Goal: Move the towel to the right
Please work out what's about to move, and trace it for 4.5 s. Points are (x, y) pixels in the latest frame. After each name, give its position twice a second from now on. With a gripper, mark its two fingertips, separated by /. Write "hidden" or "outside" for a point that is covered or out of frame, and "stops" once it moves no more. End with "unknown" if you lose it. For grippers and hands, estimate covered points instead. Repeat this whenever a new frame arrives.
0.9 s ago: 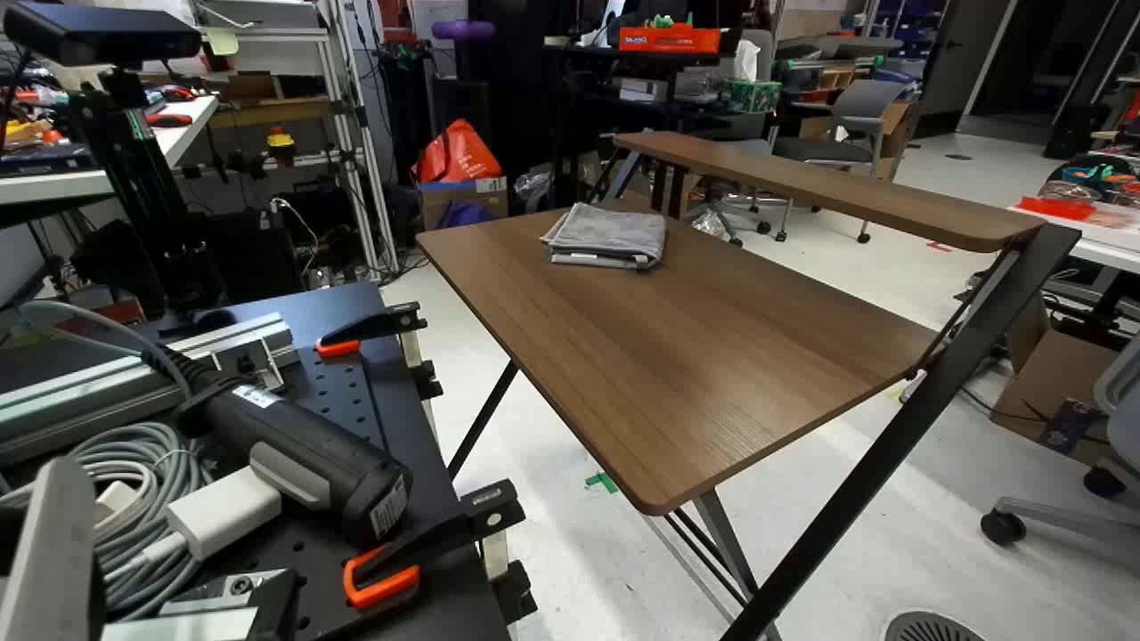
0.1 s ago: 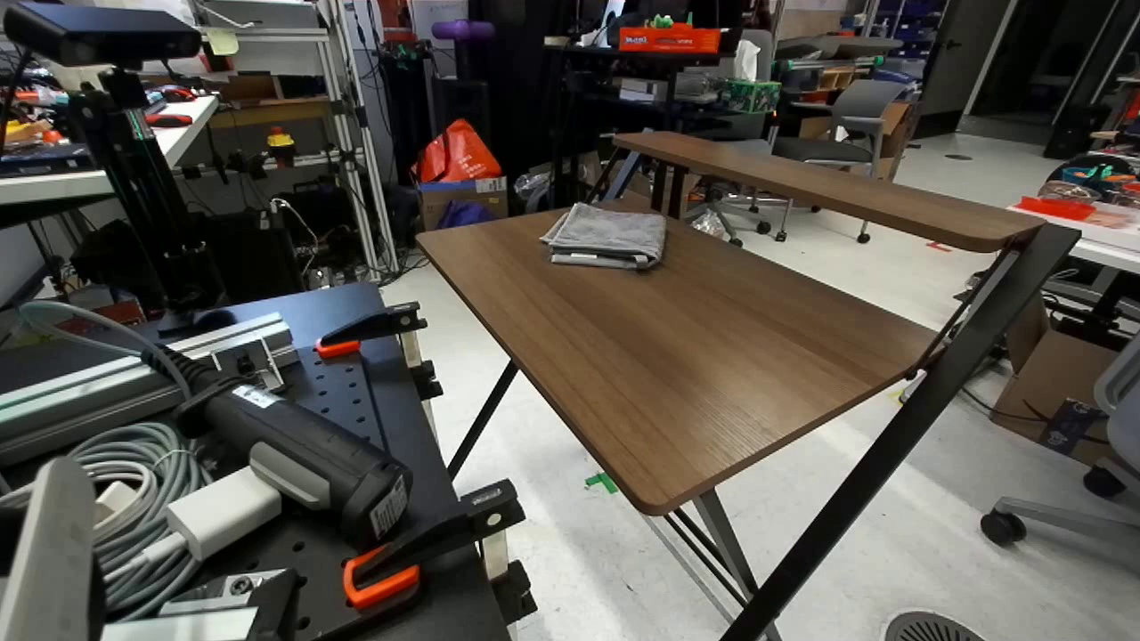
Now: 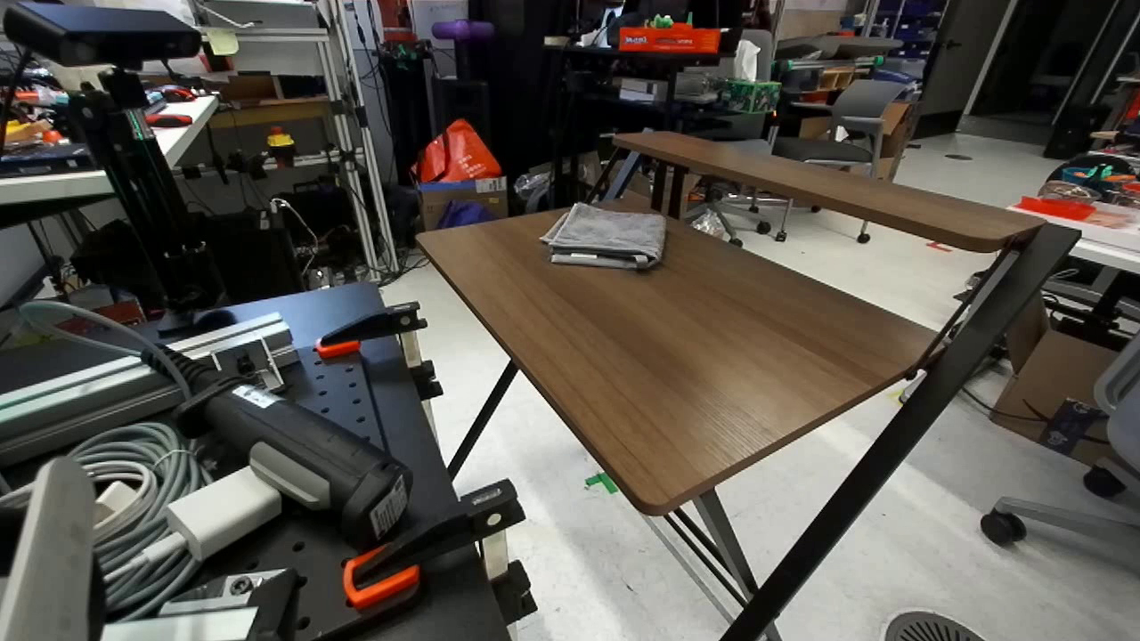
folded gray towel: (604, 235) (604, 235) (604, 235) (604, 235) (604, 235) (604, 235) (604, 235) (621, 245) (663, 267) (751, 329)
gripper: (606, 5)/(515, 32) (599, 148)/(535, 144) (610, 191)/(564, 186) (631, 199)/(593, 197) (634, 206)/(603, 197) (630, 218)/(603, 204) (630, 239)/(604, 223) (650, 266)/(624, 248) (687, 289)/(660, 270) (786, 362)/(751, 333)

